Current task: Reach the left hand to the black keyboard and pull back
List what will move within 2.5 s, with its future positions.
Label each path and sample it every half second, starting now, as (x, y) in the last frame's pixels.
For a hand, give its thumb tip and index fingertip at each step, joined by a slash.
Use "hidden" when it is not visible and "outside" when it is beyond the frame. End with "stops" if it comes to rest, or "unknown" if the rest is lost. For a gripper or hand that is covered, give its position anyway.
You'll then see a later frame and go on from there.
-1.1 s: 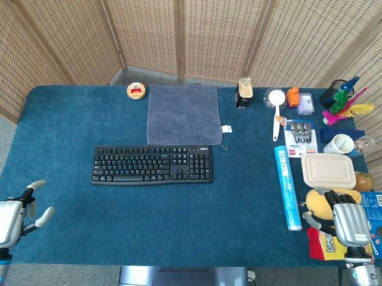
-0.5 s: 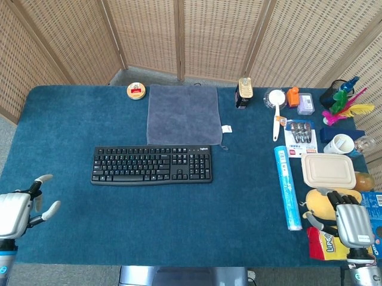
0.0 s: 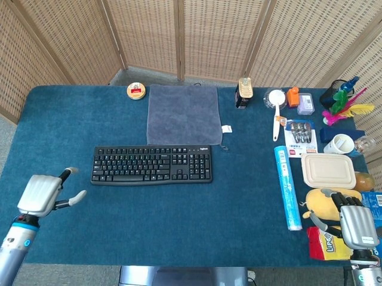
left robot hand: (85, 192)/(77, 170) (106, 184)/(97, 169) (119, 181)/(110, 168) (121, 179)/(112, 167) (117, 178)/(109, 163) (85, 192)/(77, 171)

